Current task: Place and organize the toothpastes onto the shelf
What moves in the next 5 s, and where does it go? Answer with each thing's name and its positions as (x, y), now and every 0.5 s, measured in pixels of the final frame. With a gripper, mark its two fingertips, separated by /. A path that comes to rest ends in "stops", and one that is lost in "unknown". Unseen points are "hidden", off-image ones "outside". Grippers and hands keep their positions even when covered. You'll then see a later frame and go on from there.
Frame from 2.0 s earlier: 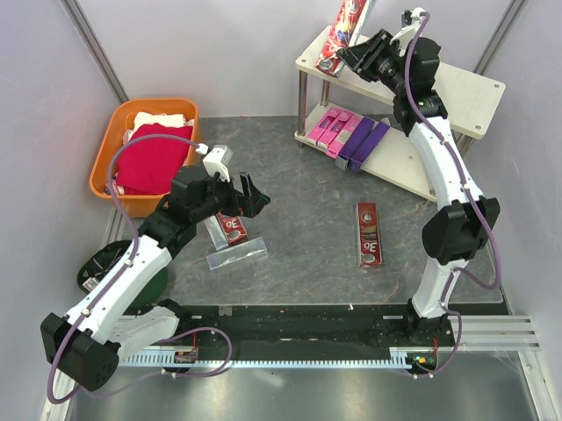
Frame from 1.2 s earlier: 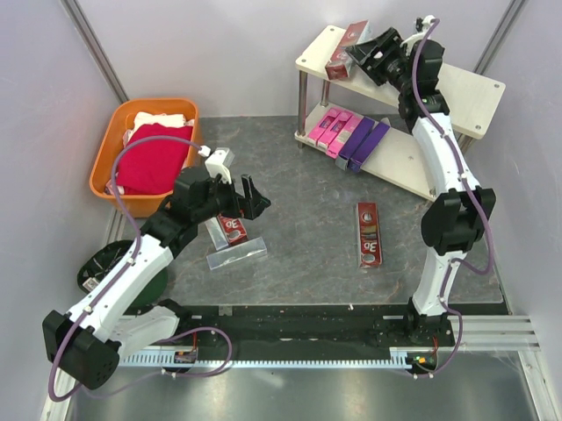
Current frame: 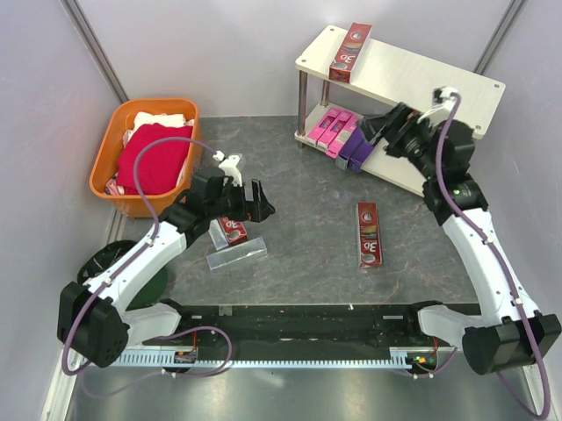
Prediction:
red toothpaste box: (369, 234) (369, 234) (369, 234) (368, 234) (364, 235) (351, 234) (320, 230) (304, 226) (293, 221) (274, 208) (270, 207)
robot's left gripper: (249, 207)/(273, 209) (255, 209)/(278, 211) (256, 208)/(279, 210) (257, 209)/(280, 211) (258, 209)/(280, 210) (262, 207)/(284, 208) (284, 207)/(301, 206) (301, 214)/(313, 214) (296, 209)/(302, 208) (274, 187)/(277, 187) (281, 189)/(280, 192)
robot's right gripper: (359, 122)/(381, 130) (341, 204)/(368, 209) (350, 216)/(378, 222) (353, 225)/(381, 230) (355, 241)/(372, 244) (345, 242)/(361, 243) (305, 242)/(321, 239) (293, 235)/(309, 232) (285, 230)/(312, 226) (280, 218)/(301, 212) (268, 229)/(275, 223)

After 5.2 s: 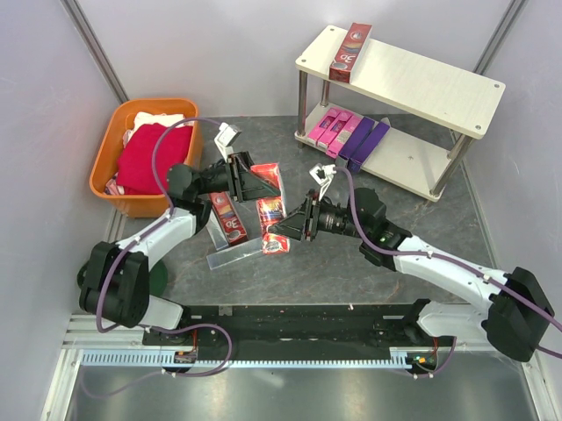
red toothpaste box: (270, 208) (288, 171) (311, 131) (360, 76) (387, 43) (375, 50) (370, 54) stops
red toothpaste box: (227, 218) (227, 218) (227, 218) (227, 218) (227, 218) (227, 218) (227, 218) (227, 218) (227, 218) (229, 215) (237, 210)
silver toothpaste box: (212, 225) (212, 225) (212, 225) (212, 225) (212, 225) (212, 225) (212, 225) (212, 225) (211, 225) (205, 228) (200, 230)
robot's left gripper: (282, 188)/(280, 191) (274, 176)/(281, 180) (253, 179)/(270, 178) (255, 194)/(273, 191) (257, 200)/(274, 196) (258, 199)/(275, 196) (259, 201)/(275, 198) (242, 206)/(264, 201) (222, 217)/(247, 208) (219, 223)/(243, 214) (232, 216)/(245, 210)
robot's right gripper: (270, 228)/(274, 224) (279, 217)/(284, 214) (302, 137)/(308, 136) (352, 65)/(357, 68) (378, 59)/(382, 65) (371, 56)/(378, 67) (374, 56)/(389, 71) (363, 81)/(382, 93) (315, 160)/(335, 166) (315, 178)/(335, 184) (307, 190)/(326, 193)

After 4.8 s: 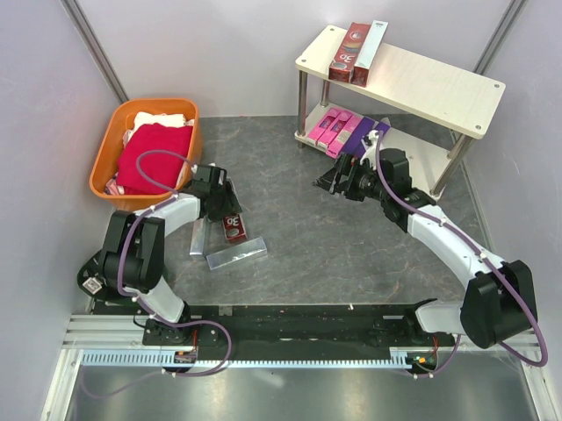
red toothpaste box: (231, 212) (245, 206) (268, 197) (271, 193) (274, 189) (293, 159) (328, 103) (372, 51) (388, 45) (394, 53) (392, 63)
robot's left gripper: (225, 217)/(241, 210) (240, 208)/(252, 203) (266, 200)/(278, 196) (264, 198)/(281, 192) (252, 189)/(275, 183) (231, 179)/(256, 173) (232, 183)/(257, 178) (235, 189)/(260, 184) stops
robot's right gripper: (314, 183)/(334, 188) (289, 203)/(309, 203) (266, 220)/(285, 219) (268, 214)/(276, 214) (274, 214)/(281, 214) (282, 194)/(289, 194) (316, 134)/(324, 135) (364, 68)/(372, 72) (388, 70)/(394, 75) (385, 71)/(391, 77) (380, 65)/(395, 80)

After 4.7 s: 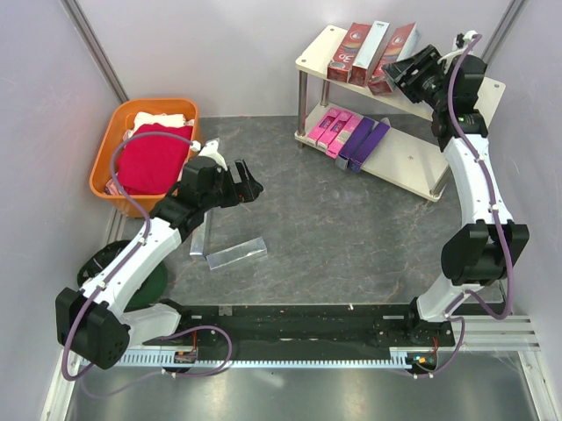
silver toothpaste box: (237, 253) (237, 253) (237, 253) (237, 253) (237, 253) (237, 253) (240, 254) (246, 257) (259, 248) (282, 223) (292, 214)
robot's left gripper: (236, 192)/(261, 187) (236, 193)/(262, 188) (238, 194)/(263, 189) (240, 195)/(264, 190) (239, 198)/(264, 194) (243, 232)/(269, 233) (235, 244)/(262, 246) (241, 251)/(265, 255) (259, 246)/(271, 248) (290, 208)/(300, 207) (294, 198)/(303, 196)
robot's right gripper: (385, 67)/(395, 78) (383, 65)/(400, 80) (390, 70)/(409, 83) (389, 69)/(401, 78) (393, 72)/(414, 88) (369, 121)/(390, 131) (333, 186)/(353, 194) (329, 187)/(349, 194) (315, 200)/(336, 204) (286, 226)/(308, 223) (286, 225)/(295, 224)

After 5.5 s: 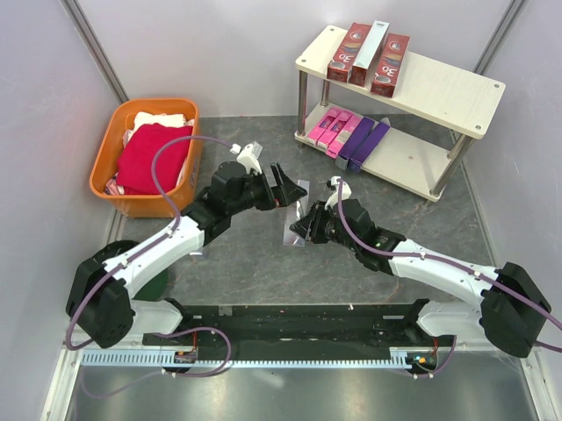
silver toothpaste box: (296, 213) (297, 210) (296, 176) (341, 110) (390, 63) (423, 58) (418, 69) (410, 73) stops
robot's left gripper: (284, 195)/(305, 191) (257, 189)/(282, 187) (247, 195)/(274, 192) (247, 196)/(274, 194) (248, 198)/(275, 196) (250, 200)/(277, 199) (251, 201)/(278, 200) (252, 202)/(279, 201) (247, 204)/(275, 202) (209, 218)/(236, 210) (185, 235)/(212, 225)
robot's right gripper: (292, 226)/(298, 226) (294, 228)/(301, 228) (291, 194)/(297, 193) (327, 127)/(335, 128) (372, 76)/(379, 79) (422, 68)/(425, 73) (412, 75)/(415, 81) (412, 68)/(425, 85) (408, 88)/(425, 104) (347, 151)/(366, 159) (321, 188)/(341, 194)

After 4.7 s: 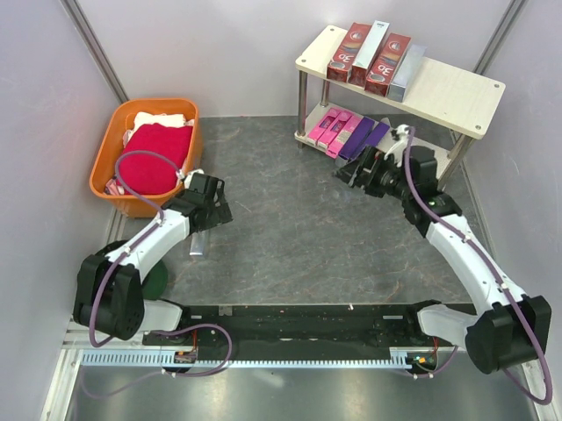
silver toothpaste box: (200, 230) (202, 228) (210, 225) (230, 225) (265, 211) (278, 204) (287, 200) (290, 197) (296, 175) (331, 110) (397, 57)
robot's left gripper: (196, 227)/(224, 218) (186, 234)/(212, 226) (205, 221)/(214, 218) (225, 219)/(234, 216) (267, 197)/(272, 196) (286, 186)/(286, 187) (287, 190)/(286, 189) (259, 188)/(275, 189) (238, 195)/(261, 194) stops
robot's right gripper: (334, 173)/(353, 181) (319, 189)/(339, 195) (318, 190)/(338, 196) (312, 195)/(332, 200) (294, 209)/(307, 210) (281, 214)/(289, 211) (283, 213)/(286, 211) (286, 214)/(289, 212) (288, 193)/(293, 190) (320, 119)/(330, 117) (384, 68)/(394, 70)

